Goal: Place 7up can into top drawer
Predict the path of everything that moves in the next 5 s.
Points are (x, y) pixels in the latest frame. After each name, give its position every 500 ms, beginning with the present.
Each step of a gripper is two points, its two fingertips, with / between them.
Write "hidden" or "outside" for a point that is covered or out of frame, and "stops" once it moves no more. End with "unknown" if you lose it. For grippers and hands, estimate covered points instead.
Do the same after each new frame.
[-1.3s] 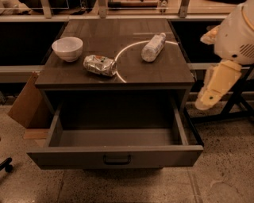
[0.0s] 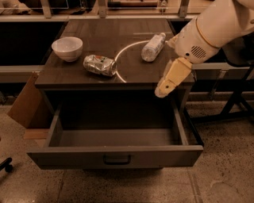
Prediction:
robot gripper: (159, 94)/(168, 43) (148, 85)/(157, 38) (135, 80)/(144, 37) (121, 76)/(132, 38) (112, 76)/(123, 41) (107, 77)/(117, 45) (103, 79)/(113, 49) (101, 79)/(109, 53) (102, 76)/(107, 57) stops

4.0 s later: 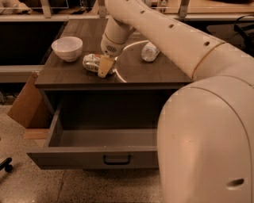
silver 7up can: (99, 64) (99, 65) (98, 66) (97, 76) (96, 86) (96, 97) (96, 111) (99, 116) (104, 118) (105, 118) (106, 117)
robot gripper: (102, 76)/(107, 57) (102, 76)/(107, 57) (103, 77)/(108, 57) (102, 87)/(106, 67) (101, 97)/(105, 77) (100, 109)/(104, 89) (99, 122)/(104, 102) (102, 127)/(107, 108) (106, 128)/(111, 111) (108, 127)/(112, 111) (108, 126)/(113, 110)

